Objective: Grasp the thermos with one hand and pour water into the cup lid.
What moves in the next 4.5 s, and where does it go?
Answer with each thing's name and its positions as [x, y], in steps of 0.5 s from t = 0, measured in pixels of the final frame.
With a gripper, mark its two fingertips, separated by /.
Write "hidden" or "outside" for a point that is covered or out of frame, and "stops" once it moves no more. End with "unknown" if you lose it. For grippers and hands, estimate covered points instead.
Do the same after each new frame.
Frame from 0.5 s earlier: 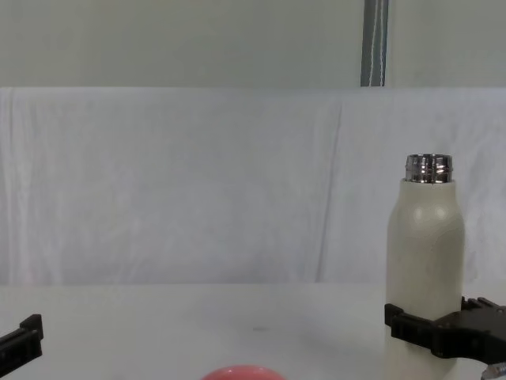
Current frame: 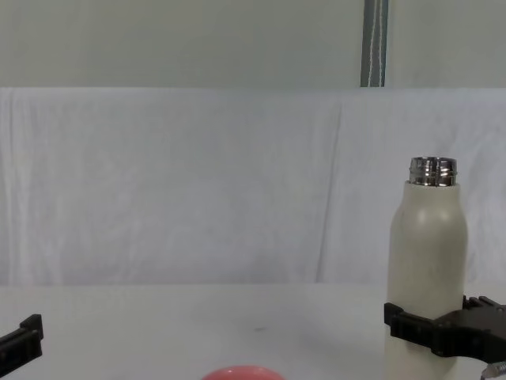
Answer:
robot's right gripper: [384, 304]/[444, 296] [384, 304]/[444, 296] [396, 325]/[456, 316] [397, 339]/[457, 329] [423, 334]/[488, 325] [426, 281]/[496, 273] [401, 281]/[473, 270] [390, 284]/[462, 270] stops

